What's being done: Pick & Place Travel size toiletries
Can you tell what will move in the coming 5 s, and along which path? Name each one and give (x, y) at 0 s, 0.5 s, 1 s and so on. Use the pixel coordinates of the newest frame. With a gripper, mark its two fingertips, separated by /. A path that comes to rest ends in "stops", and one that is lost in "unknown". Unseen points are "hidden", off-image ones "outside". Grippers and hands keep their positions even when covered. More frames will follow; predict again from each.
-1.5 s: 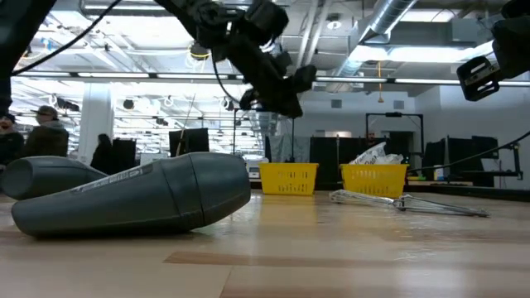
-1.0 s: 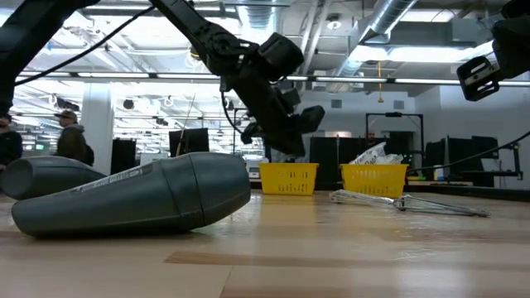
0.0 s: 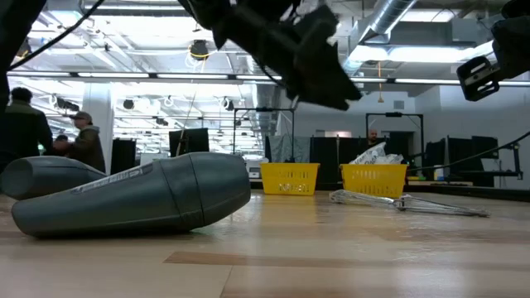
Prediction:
small metal grooming tool: (363, 198) (363, 198) (363, 198) (363, 198) (361, 184) (340, 116) (304, 132) (288, 166) (287, 178) (288, 185) (288, 186)
robot's left gripper: (350, 107)/(363, 98) (365, 93)/(374, 80) (370, 142)/(374, 138) (372, 207)/(372, 209) (370, 216)/(370, 216) (356, 114)/(359, 113) (307, 134)/(309, 134) (287, 167)/(291, 167) (290, 170)/(304, 168) (354, 82)/(364, 68) (424, 129)/(432, 116)

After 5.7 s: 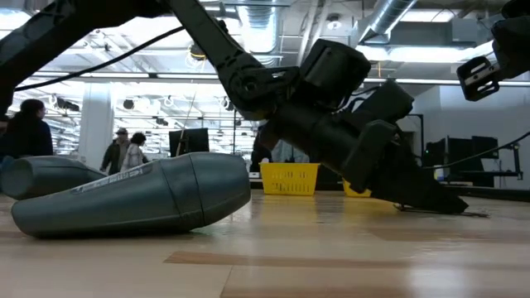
small metal grooming tool: (439, 207) (441, 207) (432, 118) (341, 69) (295, 120) (284, 147) (286, 160) (287, 174) (289, 185) stops
robot's left gripper: (456, 217)/(469, 220) (453, 227)/(456, 229) (449, 121)/(454, 117) (343, 62)/(348, 60) (295, 127)/(300, 126) (286, 148)/(291, 147) (294, 161)/(299, 160) (299, 168)/(313, 164) (324, 153)/(339, 143) (272, 35)/(285, 16) (111, 99)/(121, 93)

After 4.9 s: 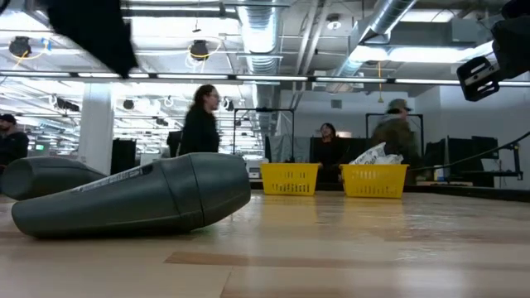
dark gray travel bottle: (56, 180) (56, 180) (56, 180) (56, 180) (38, 180) (75, 160) (125, 135) (176, 110) (182, 148) hidden hidden
robot's left gripper: (131, 80)/(140, 72) (97, 132)/(120, 125) (107, 139)/(134, 131) (91, 177)/(122, 167) (79, 213)/(110, 209) (82, 214)/(103, 210) (154, 145)/(168, 138) (184, 110)/(195, 106) (192, 143)/(203, 141) (189, 149)/(206, 148) (219, 79)/(231, 51)

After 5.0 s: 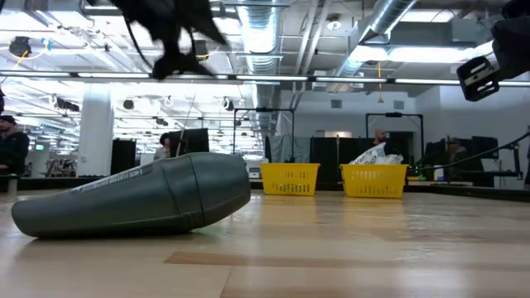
dark gray travel bottle: (139, 197) (139, 197) (139, 197) (139, 197) (140, 197) (147, 189) (167, 158) (188, 127) (205, 115) (199, 152) (196, 180)
robot's left gripper: (219, 79)/(231, 51) outside (153, 85)/(93, 15) (174, 154)/(153, 110) (175, 195)/(161, 175) (175, 249)/(171, 252) (191, 211)/(198, 202) (217, 76)/(232, 65) (207, 121)/(225, 118) (201, 156)/(220, 155) (209, 134)/(236, 123)

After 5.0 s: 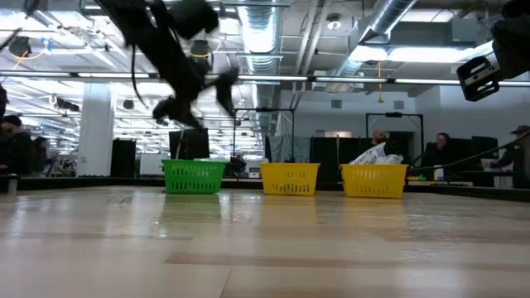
robot's left gripper: (209, 134)/(236, 123) outside outside outside outside outside outside outside outside outside outside

